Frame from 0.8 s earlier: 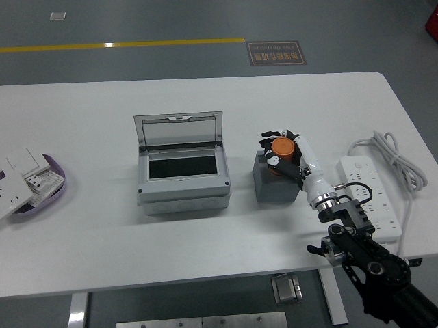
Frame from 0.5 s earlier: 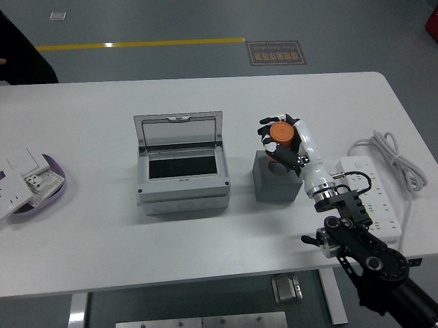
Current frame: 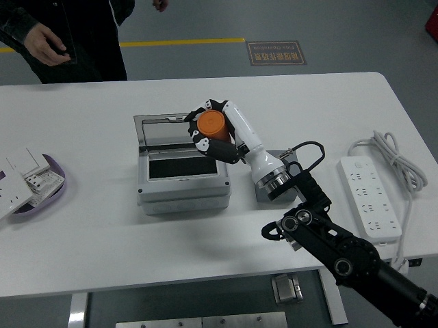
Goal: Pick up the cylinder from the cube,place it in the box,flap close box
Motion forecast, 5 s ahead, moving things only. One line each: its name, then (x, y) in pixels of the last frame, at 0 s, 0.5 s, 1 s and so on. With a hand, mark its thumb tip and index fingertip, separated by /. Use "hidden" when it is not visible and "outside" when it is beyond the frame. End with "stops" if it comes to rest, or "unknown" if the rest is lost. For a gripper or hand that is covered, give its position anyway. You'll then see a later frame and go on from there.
orange cylinder: (214, 131) (178, 154) (188, 158) (190, 161) (182, 170) hidden hidden hidden hidden hidden hidden
transparent hinged box lid: (179, 131) (179, 131) (179, 131) (179, 131) (179, 131) (179, 131) (179, 131) (179, 139) (178, 163) stops
black and white robot hand: (194, 133)/(185, 120) (162, 168)/(157, 139) (178, 171)/(171, 144) (179, 175)/(168, 154) (165, 184)/(160, 150) (168, 156)/(168, 120) (176, 130)/(179, 95) (182, 151)/(182, 119) (186, 181)/(179, 149) (211, 156)/(205, 125) (251, 131)/(249, 99)
human hand on the left: (65, 49)/(69, 59) (120, 89)/(118, 108) (149, 110)/(133, 142) (155, 115)/(137, 148) (155, 115)/(138, 148) (155, 115)/(138, 148) (156, 115)/(138, 148) (157, 118)/(139, 149) (151, 118)/(135, 143) (124, 90)/(103, 114) outside
human hand on the right: (155, 5)/(161, 11) (218, 66)/(234, 81) (206, 105)/(227, 132) (203, 113)/(225, 144) (203, 113)/(224, 146) (203, 113)/(225, 146) (203, 114)/(225, 146) (204, 116)/(226, 143) (206, 120)/(228, 136) (178, 101)/(189, 112) (75, 76)/(81, 87)

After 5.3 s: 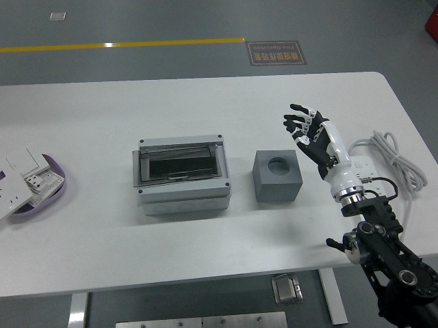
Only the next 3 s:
black and white robot hand: (298, 143)/(291, 106) (337, 149)/(331, 118) (369, 149)/(361, 124) (384, 137)/(361, 118) (390, 120)/(351, 105) (388, 119)/(346, 102) (381, 131)/(339, 115)

